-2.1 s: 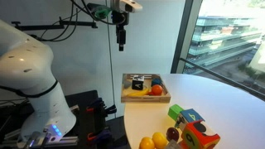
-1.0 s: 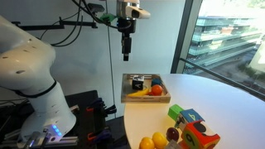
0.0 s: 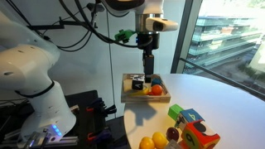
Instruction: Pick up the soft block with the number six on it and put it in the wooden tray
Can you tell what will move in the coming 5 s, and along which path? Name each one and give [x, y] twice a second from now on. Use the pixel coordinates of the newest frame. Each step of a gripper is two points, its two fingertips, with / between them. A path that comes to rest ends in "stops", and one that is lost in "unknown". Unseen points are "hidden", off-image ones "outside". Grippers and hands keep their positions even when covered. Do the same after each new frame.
gripper: [147, 83]/[146, 73] [163, 93]/[160, 82] [173, 102]/[170, 90] [174, 103]/[171, 91] [174, 105]/[172, 93] [181, 114]/[177, 100] [192, 121]/[188, 106] [202, 128]/[197, 111] [204, 134]/[197, 116] [207, 139]/[197, 119] [209, 144]/[198, 123]

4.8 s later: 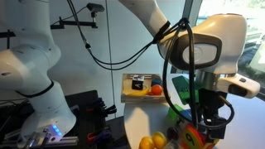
colorful soft block with number six: [200, 136] [200, 136] [200, 137] [201, 137] [203, 133] [201, 117] [189, 100] [176, 89] [163, 81] [153, 81] [147, 84]
gripper: [208, 142]/[198, 121] [209, 145]/[197, 123] [209, 146]/[197, 124] [207, 145]/[200, 132] [207, 140]/[203, 132] [205, 118]/[201, 112] [191, 99]/[188, 95] [178, 86]/[176, 83] [165, 80]/[163, 78] [154, 79]/[152, 77] [150, 82]/[147, 79]

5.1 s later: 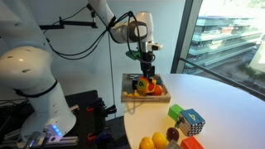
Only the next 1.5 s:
colorful soft block with number six: [146, 85] [141, 86] [136, 87] [135, 87]

